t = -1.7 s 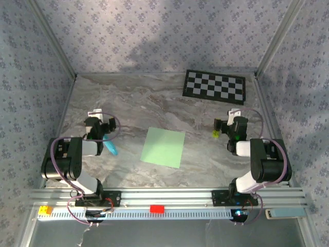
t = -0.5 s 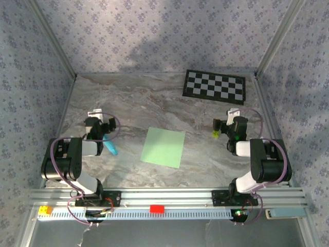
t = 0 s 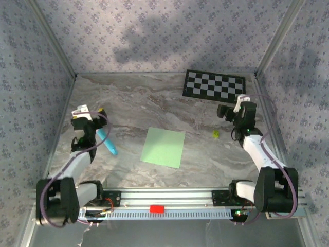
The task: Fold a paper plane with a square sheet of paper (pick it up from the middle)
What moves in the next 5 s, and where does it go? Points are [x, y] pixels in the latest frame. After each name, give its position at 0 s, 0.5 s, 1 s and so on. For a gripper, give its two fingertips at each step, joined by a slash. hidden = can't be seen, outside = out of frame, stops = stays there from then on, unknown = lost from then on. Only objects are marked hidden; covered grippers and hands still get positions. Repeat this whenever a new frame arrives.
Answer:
robot's left gripper: [81, 115]/[100, 110] [83, 119]/[98, 109] [118, 128]/[131, 122] [141, 140]/[155, 139] [155, 143]/[169, 143] [155, 141]/[170, 143] [155, 139]/[170, 141] [154, 139]/[169, 141] [154, 141]/[169, 143] stops
robot's right gripper: [222, 106]/[240, 109] [204, 116]/[218, 122] [195, 125]/[209, 130] [190, 134]/[203, 140] [190, 140]/[203, 147] [191, 142]/[205, 150] [187, 139]/[203, 149] [181, 143]/[197, 151] [184, 139]/[200, 148] [186, 141]/[202, 149] [189, 143]/[205, 151]

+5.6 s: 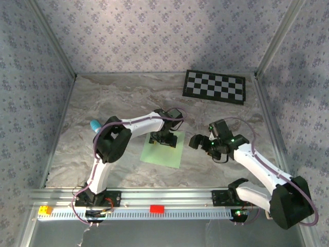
light green paper sheet: [163, 147] [163, 147] [164, 147] [166, 147] [171, 142] [176, 139] [180, 140] [177, 143] [176, 145] stops
robot's left gripper: [156, 144]/[170, 147] [156, 145]/[170, 147] [158, 145]/[168, 146] [163, 144]/[168, 144] [168, 137]/[172, 137] [175, 136]/[178, 134] [176, 137]/[179, 135] [173, 142]/[176, 140] [168, 145]/[173, 143] stops
robot's right gripper: [191, 145]/[207, 153] [193, 146]/[208, 154] [195, 146]/[209, 155] [197, 144]/[212, 153] [198, 137]/[210, 146] [196, 136]/[208, 144] [197, 134]/[210, 142] [194, 136]/[206, 144] [193, 139]/[205, 148] [193, 132]/[206, 141] [189, 136]/[202, 144]

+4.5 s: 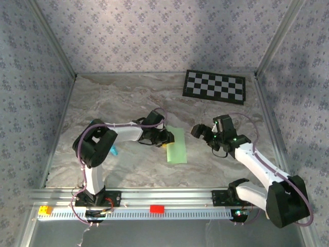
robot's left gripper: [169, 144]/[174, 142] [168, 144]/[173, 142] [161, 142]/[169, 140] [159, 144]/[166, 142] stops
robot's right gripper: [193, 132]/[206, 141] [189, 136]/[202, 144] [187, 137]/[200, 144] [185, 137]/[199, 144] [183, 139]/[197, 146] [183, 140]/[197, 146] [183, 140]/[197, 147] [183, 140]/[197, 146] [183, 141]/[197, 147] [183, 144]/[190, 147] [182, 144]/[188, 147]

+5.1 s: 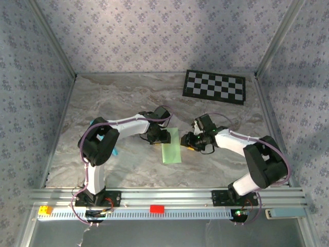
robot's left gripper: [159, 144]/[167, 143] [159, 144]/[167, 143] [159, 144]/[167, 143] [159, 142]/[169, 141] [168, 139]/[168, 139] [168, 143]/[168, 143] [165, 146]/[165, 146] [167, 146]/[167, 146] [165, 151]/[166, 151] [167, 153]/[168, 153] [163, 157]/[165, 156]
robot's right gripper: [181, 144]/[187, 147] [178, 144]/[178, 144] [175, 145]/[175, 145] stops

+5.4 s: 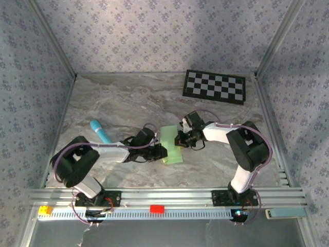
robot's left gripper: [166, 156]/[168, 155] [166, 159]/[166, 159] [168, 158]/[168, 158] [167, 162]/[167, 162] [166, 166]/[166, 166] [166, 140]/[166, 140] [164, 138]/[164, 138] [164, 141]/[164, 141] [164, 137]/[164, 137] [164, 137]/[164, 137] [163, 133]/[163, 133]

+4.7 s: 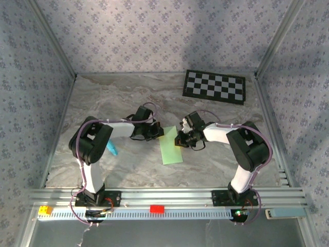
robot's left gripper: [164, 135]/[164, 135] [163, 132]/[163, 132] [161, 131]/[161, 131] [157, 128]/[157, 128] [157, 125]/[157, 125] [171, 153]/[171, 152] [166, 161]/[166, 161] [163, 165]/[164, 165] [156, 140]/[157, 140] [168, 132]/[168, 132] [170, 132]/[170, 132]
robot's right gripper: [176, 146]/[176, 146] [176, 146]/[176, 146] [176, 146]/[176, 146] [176, 146]/[176, 146] [176, 146]/[176, 146] [176, 145]/[176, 145] [176, 145]/[176, 145] [176, 145]/[176, 145] [182, 143]/[186, 143] [195, 151]/[201, 154] [189, 152]/[195, 156]

